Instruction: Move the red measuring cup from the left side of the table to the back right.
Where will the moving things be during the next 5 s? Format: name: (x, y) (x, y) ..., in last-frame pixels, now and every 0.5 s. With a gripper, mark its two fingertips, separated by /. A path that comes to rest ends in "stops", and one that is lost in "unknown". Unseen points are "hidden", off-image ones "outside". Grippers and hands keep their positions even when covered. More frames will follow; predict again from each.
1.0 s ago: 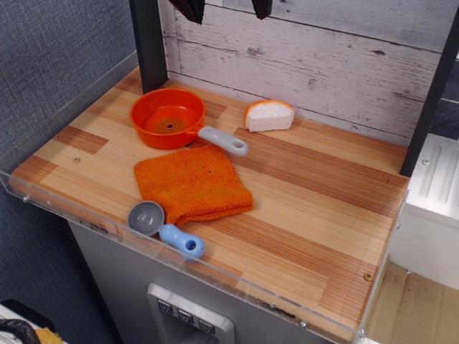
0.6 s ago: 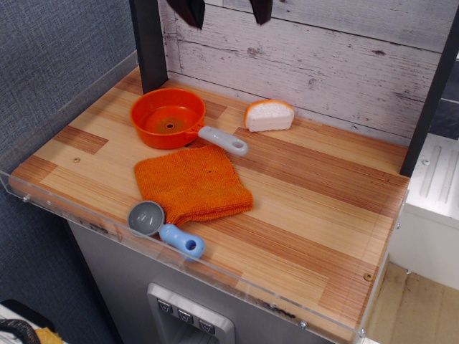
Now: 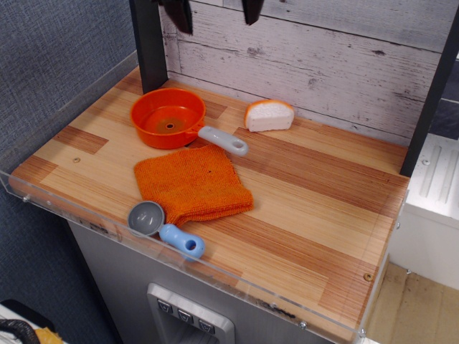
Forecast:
red measuring cup with gray handle: (181, 123) (181, 123) (181, 123) (181, 123) (181, 123) (179, 123) (175, 122) (178, 112) (199, 75) (243, 70) (281, 95)
black robot gripper: (189, 34)/(250, 24) (177, 55)/(233, 45) (177, 78)/(229, 70) (178, 101)/(225, 95) (174, 125)/(219, 120) (180, 128)/(208, 125) (187, 121)/(201, 120) (191, 109)/(206, 108) (214, 72)/(228, 70) (259, 66)/(275, 66) (299, 91)/(317, 94)

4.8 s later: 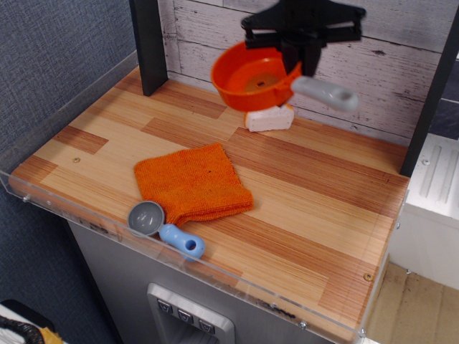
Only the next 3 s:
red measuring cup with gray handle: (274, 80) (293, 119) (311, 159) (316, 164) (318, 171) (318, 175) (318, 175)
black robot gripper: (290, 75)/(308, 77) (312, 117)/(329, 121) (333, 159)/(350, 166) (336, 168)/(352, 176) (335, 179)/(356, 190) (326, 177)/(367, 189) (317, 138)/(373, 144)

